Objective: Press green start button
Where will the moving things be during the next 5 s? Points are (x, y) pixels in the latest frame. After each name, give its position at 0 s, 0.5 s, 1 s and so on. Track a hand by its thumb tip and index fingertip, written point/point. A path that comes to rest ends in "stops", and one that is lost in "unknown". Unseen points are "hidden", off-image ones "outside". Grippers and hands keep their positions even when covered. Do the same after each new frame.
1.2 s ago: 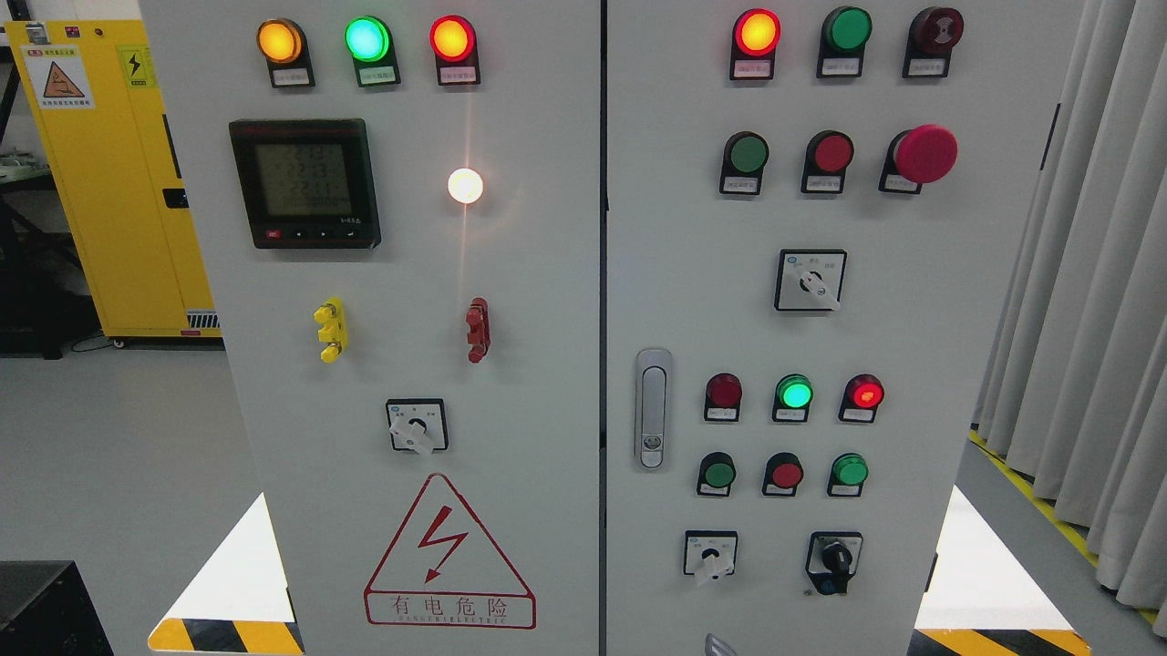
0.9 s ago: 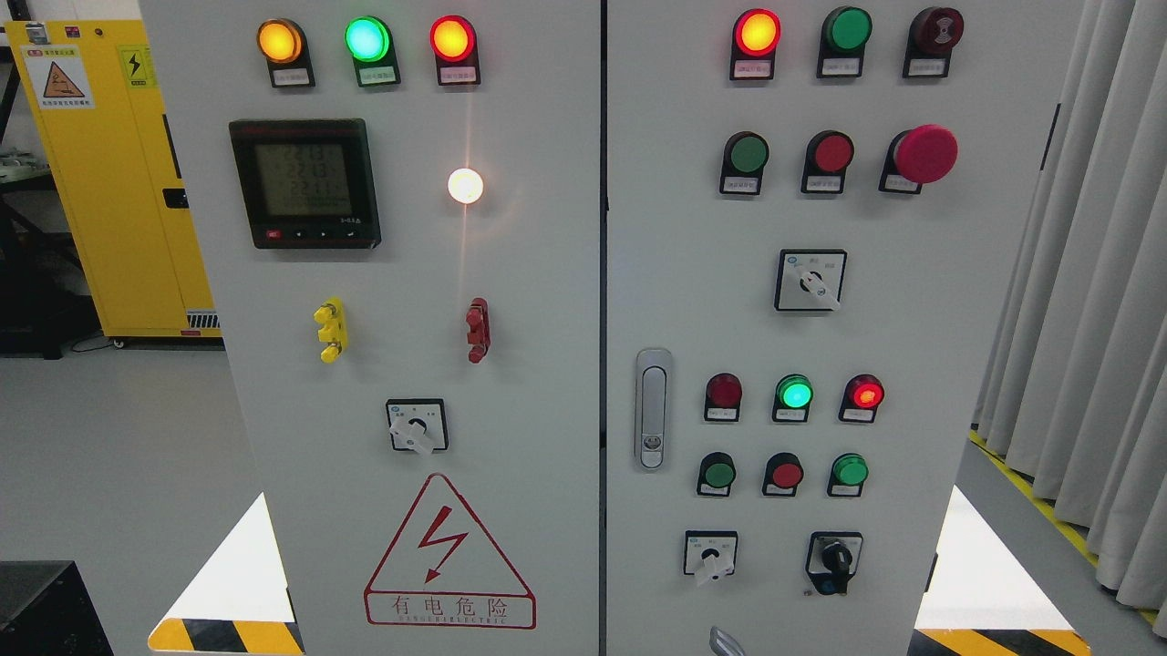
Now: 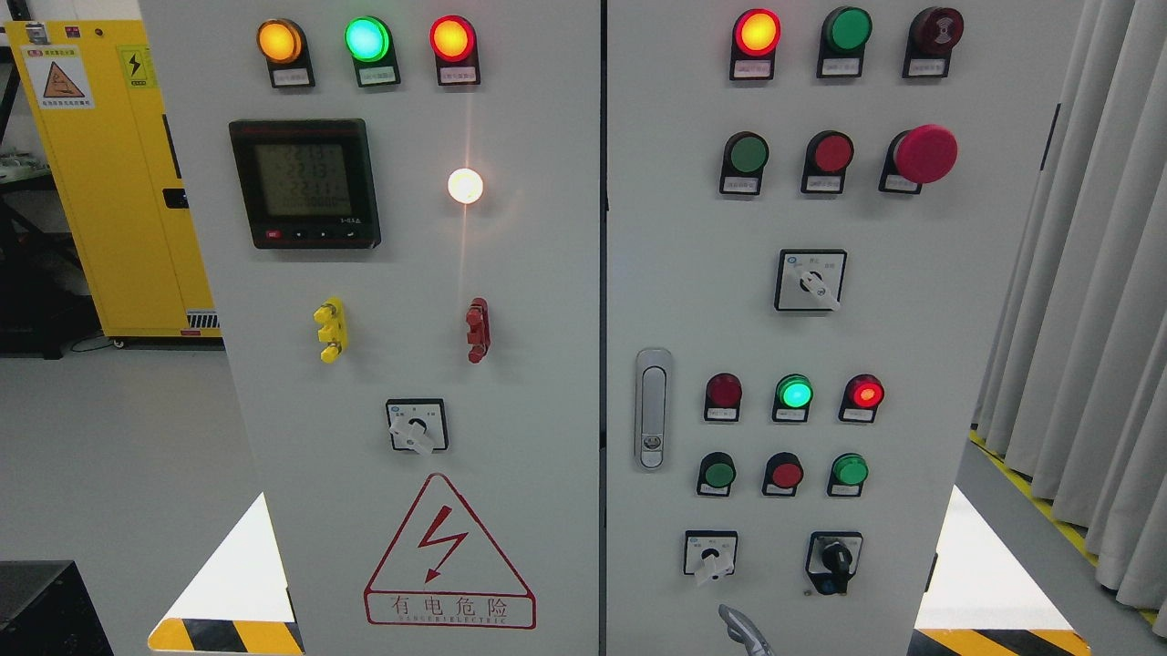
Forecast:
robot hand: (726, 654)/(722, 609) (724, 654)/(717, 572) (726, 604)/(730, 510) (734, 574)/(736, 486) (735, 563)/(736, 478) (735, 562)/(732, 479) (729, 561)/(728, 480) (724, 559)/(727, 479) (720, 555)/(725, 476) (713, 553)/(716, 477) (711, 553)/(713, 479)

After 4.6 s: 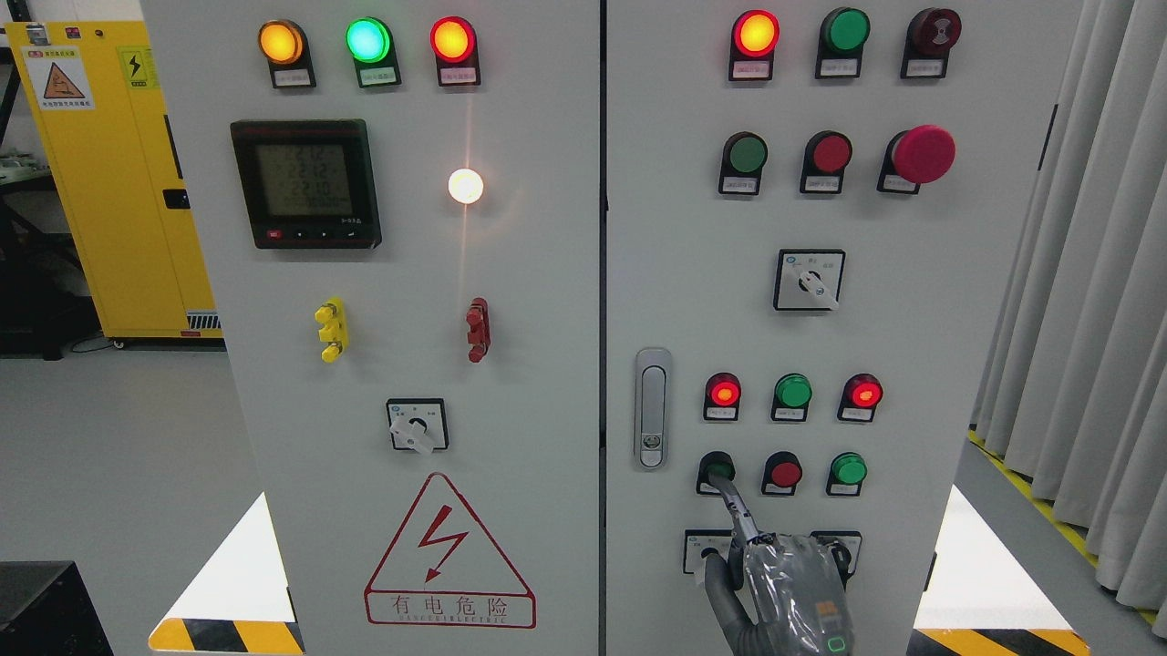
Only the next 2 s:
robot hand: (711, 552)/(713, 477) (711, 554)/(713, 479) (717, 561)/(717, 479) (709, 561)/(711, 479) (707, 587)/(725, 496)

